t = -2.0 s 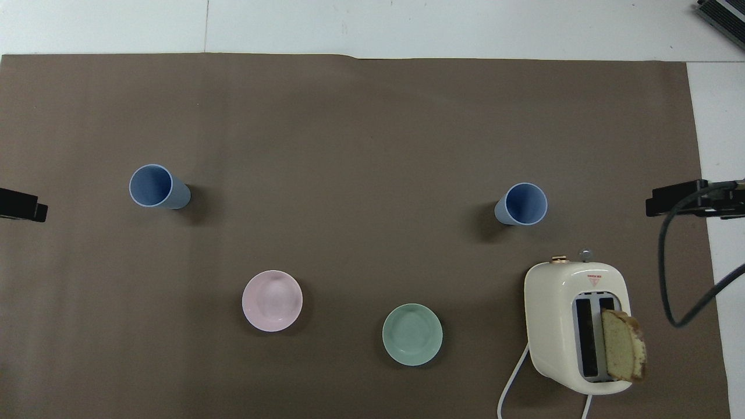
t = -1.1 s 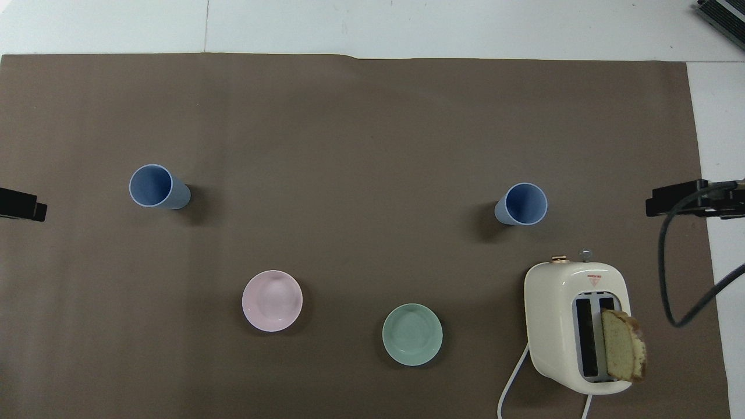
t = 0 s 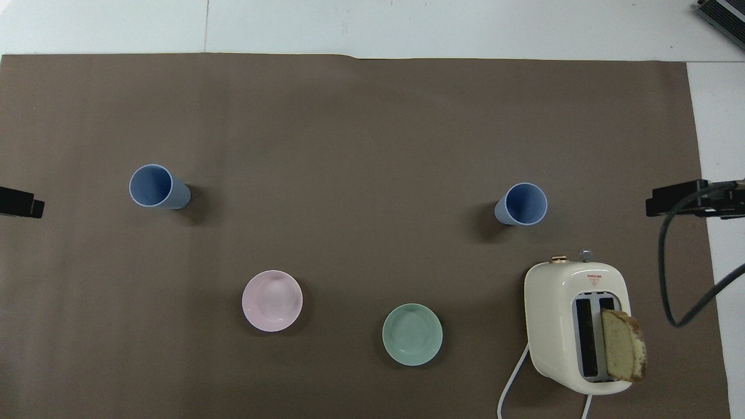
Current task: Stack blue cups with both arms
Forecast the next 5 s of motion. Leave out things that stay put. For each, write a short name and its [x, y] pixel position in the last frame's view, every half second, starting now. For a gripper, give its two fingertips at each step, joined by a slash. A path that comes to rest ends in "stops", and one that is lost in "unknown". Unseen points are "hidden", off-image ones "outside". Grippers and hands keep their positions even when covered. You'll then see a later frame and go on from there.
blue cup: [158, 187] [158, 187] [158, 187] [158, 187] [158, 187] [158, 187] [160, 186] [192, 176] [250, 177] [293, 184] [316, 193]
robot's left gripper: [32, 207]/outside [57, 202]/outside [73, 195]/[12, 193] [109, 181]/[57, 178] [136, 180]/[91, 178] [148, 184]/[114, 183] [138, 183]/[136, 183] [159, 170]/[156, 170] [233, 176]/[231, 176] [278, 186]/[276, 186] [299, 194]/[297, 194]

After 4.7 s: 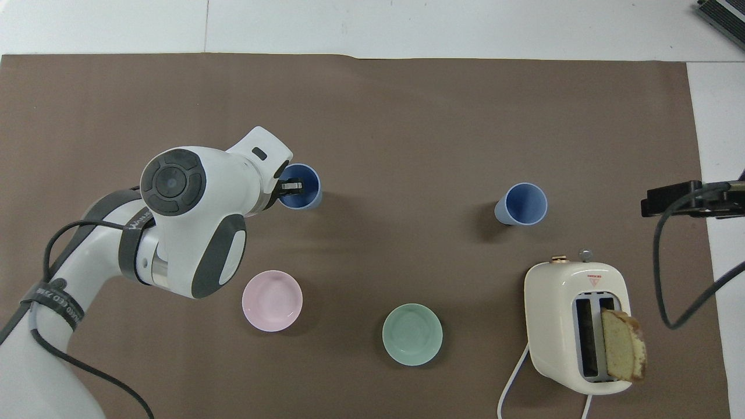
blue cup: [300, 186] [322, 196] stops
blue cup: [521, 205] [521, 205] [521, 205] [521, 205] [521, 205] [521, 205] [521, 205] [521, 205] [521, 206] [493, 190] [444, 180]
robot's left gripper: [284, 188]/[282, 188] [306, 196]/[304, 197] [308, 197]/[303, 198] [323, 195]/[287, 198] [282, 185]/[234, 190] [184, 176]/[127, 176] [109, 170]/[46, 167] [86, 173]/[21, 172] [73, 184]/[6, 182] stops
robot's right gripper: [701, 212]/[636, 209] [700, 212]/[635, 209] [699, 212]/[634, 208] [695, 211]/[631, 208] [662, 202]/[603, 200] [610, 206]/[560, 204] [575, 207]/[531, 206] [557, 213]/[520, 212] [530, 214]/[524, 214] [517, 191]/[515, 191] [440, 187]/[438, 186]

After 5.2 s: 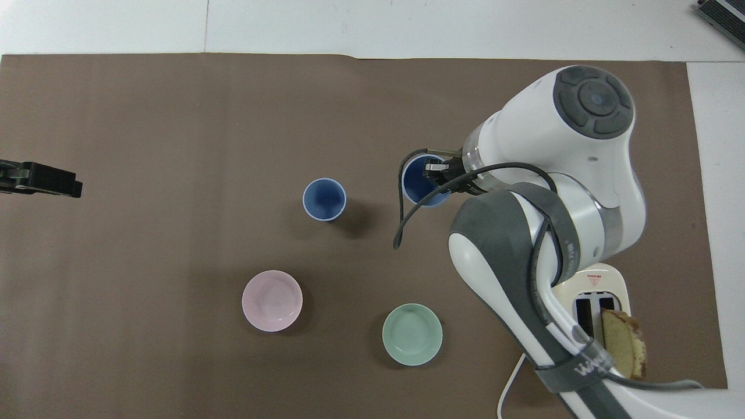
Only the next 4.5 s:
blue cup: [426, 180] [354, 186] [317, 196] [318, 196] [325, 189] [323, 193] stops
robot's right gripper: [422, 186]/[419, 185] [363, 193]/[361, 192] [335, 203]/[333, 203] [337, 203]/[335, 202] [346, 192]/[343, 191] [339, 196]/[337, 195] [343, 205]/[335, 202] [367, 204]/[325, 190] [463, 177]/[413, 167] [581, 157]/[524, 158]

